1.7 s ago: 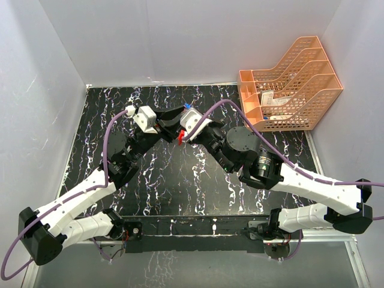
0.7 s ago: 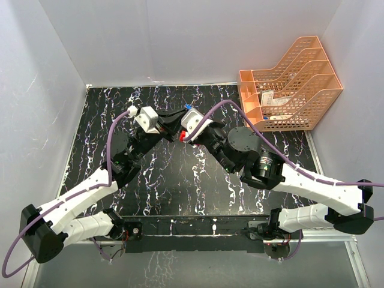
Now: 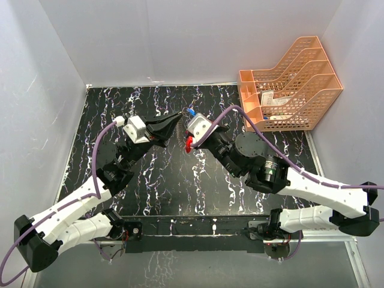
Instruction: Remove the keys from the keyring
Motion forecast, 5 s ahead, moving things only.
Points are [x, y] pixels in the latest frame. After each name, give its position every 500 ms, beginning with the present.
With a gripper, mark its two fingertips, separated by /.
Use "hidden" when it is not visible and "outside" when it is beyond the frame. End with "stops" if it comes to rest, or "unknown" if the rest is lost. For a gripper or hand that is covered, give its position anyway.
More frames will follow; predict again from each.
metal keyring holder with red grip: [184, 133] [184, 133] [184, 135] [184, 138] [184, 136] [190, 139] [191, 135] [188, 133] [191, 138] [190, 136] [189, 134]
key with blue tag: [190, 112] [187, 116] [185, 120] [185, 121] [190, 116] stops
robot's left gripper: [180, 111]/[181, 112] [180, 111]/[181, 112] [178, 112]/[179, 113] [172, 112]/[175, 115] [176, 112]/[183, 119] [182, 116]/[188, 124] [184, 113]/[190, 120] [186, 114]/[190, 118] [190, 116]/[191, 118] stops
robot's right gripper: [194, 113]/[195, 112] [190, 121]/[191, 119] [187, 122]/[189, 121] [188, 124]/[189, 122] [193, 119]/[195, 117] stops

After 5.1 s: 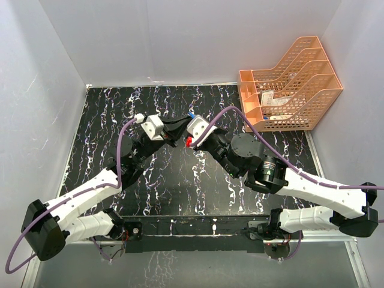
metal keyring holder with red grip: [189, 133] [188, 132] [187, 133] [182, 133] [170, 132] [171, 136] [164, 140] [154, 147] [151, 146] [153, 143] [154, 142]
key with blue tag: [191, 115] [194, 114] [193, 116] [189, 119] [200, 109] hidden hidden hidden hidden hidden [215, 132]
robot's left gripper: [192, 116]/[193, 117] [182, 112]/[182, 113] [181, 115]/[182, 116] [176, 114]/[177, 115] [165, 112]/[166, 113] [165, 122]/[166, 122] [155, 129]/[156, 130] [154, 126]/[155, 126] [157, 132]/[158, 132] [159, 127]/[162, 127] [150, 118]/[169, 120]
robot's right gripper: [193, 118]/[195, 117] [198, 117]/[199, 115] [196, 119]/[197, 117] [191, 123]/[192, 122] [203, 114]/[205, 112] [219, 102]/[221, 101] [217, 122]/[218, 122] [213, 130]/[215, 129] [213, 133]/[214, 133] [210, 133]/[214, 131] [211, 122]/[217, 120]

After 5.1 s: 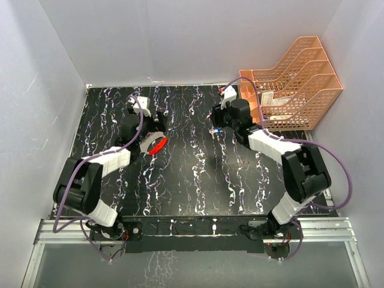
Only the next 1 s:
robot's left gripper: [148, 114]/[167, 116] [132, 120]/[154, 119] [122, 125]/[144, 122]
robot's right gripper: [211, 116]/[219, 114] [217, 109]/[238, 104] [225, 110]/[248, 106]

